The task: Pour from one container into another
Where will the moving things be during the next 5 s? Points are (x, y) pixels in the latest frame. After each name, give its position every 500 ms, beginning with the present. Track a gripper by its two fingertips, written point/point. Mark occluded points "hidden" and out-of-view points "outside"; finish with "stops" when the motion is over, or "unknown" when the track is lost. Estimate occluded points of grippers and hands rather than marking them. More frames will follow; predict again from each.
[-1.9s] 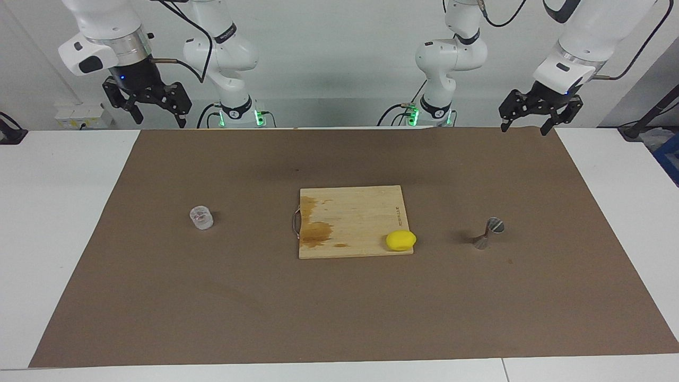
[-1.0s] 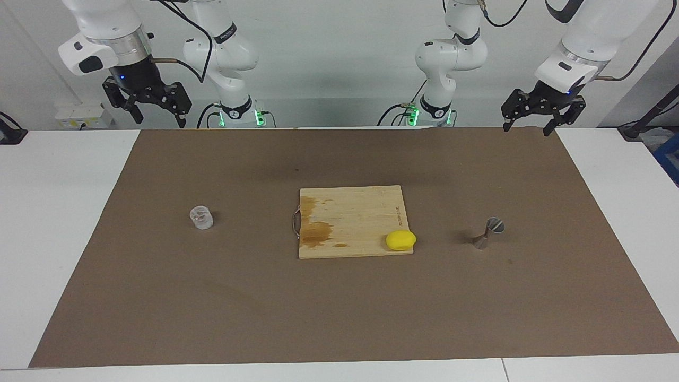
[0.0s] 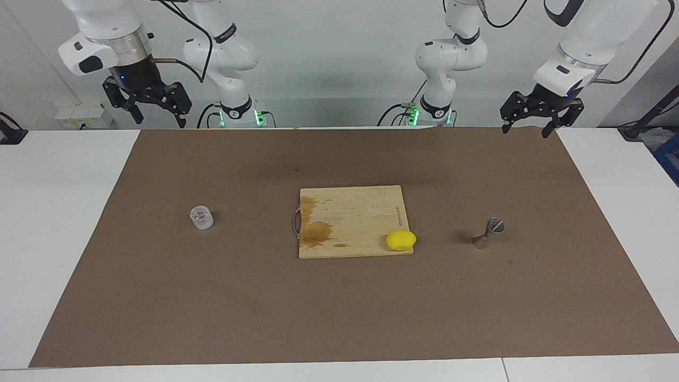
metal jigger: (489, 232) (489, 232) (489, 232) (489, 232) (489, 232) (489, 232) (489, 232) (489, 232) (487, 231) (481, 232) (444, 228)
robot's left gripper: (507, 130)/(544, 134) (511, 142)/(543, 142) (499, 190)/(506, 171) (519, 213)/(501, 188) (526, 219)/(503, 194) (513, 227)/(490, 203) (507, 236)/(483, 212) (505, 237)/(483, 215) (499, 234)/(486, 223) (497, 236)/(484, 224) (458, 234)/(447, 220)

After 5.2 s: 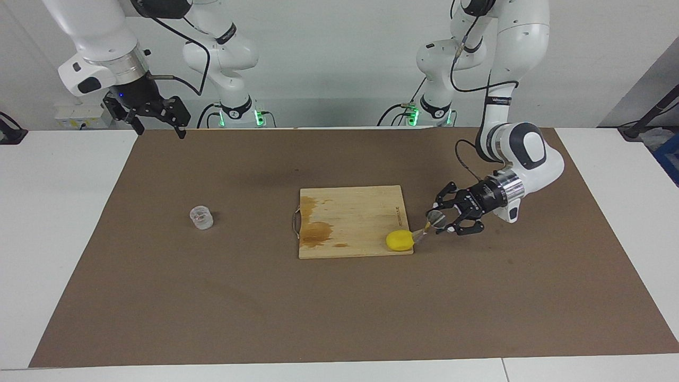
metal jigger: (429, 226) (400, 225) (326, 212) (327, 226) (328, 226) (328, 226) (323, 223) (321, 219) stops
robot's left gripper: (440, 232)/(430, 217) (367, 227)/(357, 211) (326, 218)/(318, 203) (329, 232)/(321, 218) (330, 233)/(322, 219) (330, 232)/(322, 219) (322, 227)/(316, 214) stops
robot's right gripper: (143, 132)/(182, 135) (143, 131)/(182, 134) (145, 131)/(183, 135) (148, 133)/(184, 140) (148, 135)/(183, 144) (151, 139)/(183, 150) (157, 146)/(185, 161) (167, 159)/(180, 181) (164, 175)/(163, 202) (171, 192)/(167, 218) (177, 197)/(171, 223)

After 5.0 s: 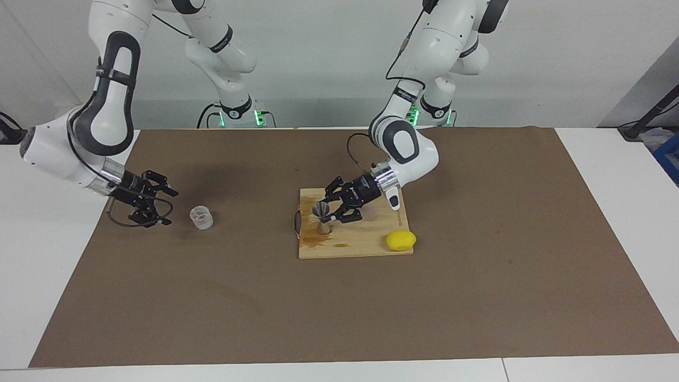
small clear cup: (202, 218) (202, 218) (202, 218) (202, 218) (202, 218) (202, 218) (202, 218) (203, 218) (208, 218) (226, 215) (250, 213)
robot's left gripper: (323, 222)/(317, 209) (331, 227)/(319, 202) (339, 213)/(326, 188) (377, 217)/(364, 193) (417, 233)/(410, 215) (468, 237)/(473, 219) (476, 210)/(502, 201) (490, 157)/(524, 157) (494, 144)/(530, 143) stops
robot's right gripper: (176, 197)/(171, 223) (178, 203)/(173, 228) (183, 207)/(179, 232) (190, 210)/(186, 235) (196, 210)/(193, 234) (200, 210)/(196, 234) (204, 210)/(202, 234) (208, 216)/(206, 231) (209, 216)/(207, 230) (233, 211)/(231, 226) (255, 213)/(251, 228)

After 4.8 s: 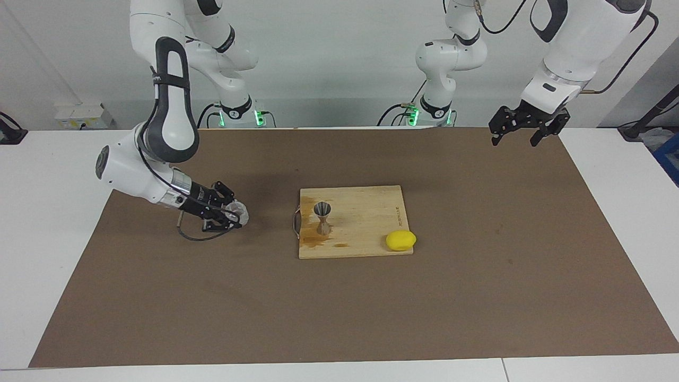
small clear cup: (237, 213) (265, 212) (285, 209) (301, 207) (304, 207) (305, 209) (303, 211) stops
robot's right gripper: (242, 210)/(239, 226) (271, 211)/(268, 227) (291, 208)/(290, 223) (299, 207)/(302, 221) (303, 205)/(308, 218) (300, 208)/(305, 221) stops

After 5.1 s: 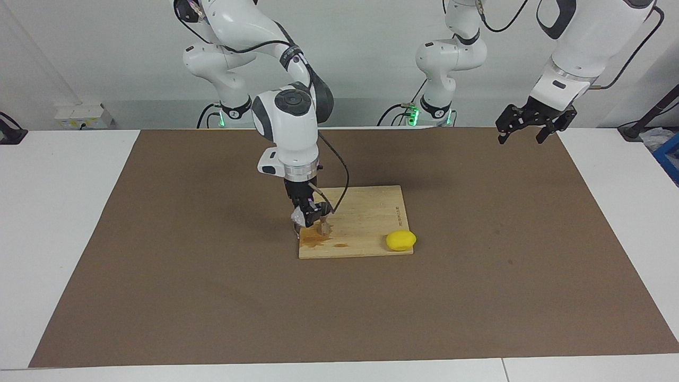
small clear cup: (303, 214) (304, 214) (304, 213) (297, 212) (266, 219) (231, 222) (219, 220) (212, 220) stops
robot's right gripper: (300, 213)/(309, 225) (301, 213)/(309, 225) (301, 213)/(309, 225) (294, 213)/(299, 226) (266, 219)/(267, 233) (236, 220)/(235, 235) (219, 218)/(217, 232) (218, 217)/(215, 231) (213, 209)/(208, 234) (205, 199)/(205, 221) (197, 179)/(215, 196)

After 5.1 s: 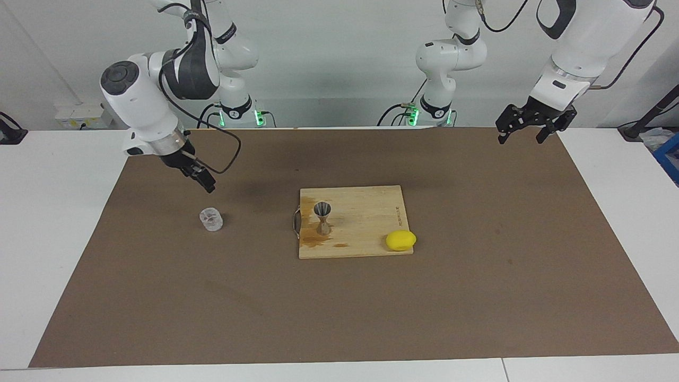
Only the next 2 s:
robot's right gripper: (189, 175)/(211, 189) (157, 151)/(187, 162) (152, 143)/(186, 151) (147, 133)/(182, 140) (146, 134)/(181, 141)

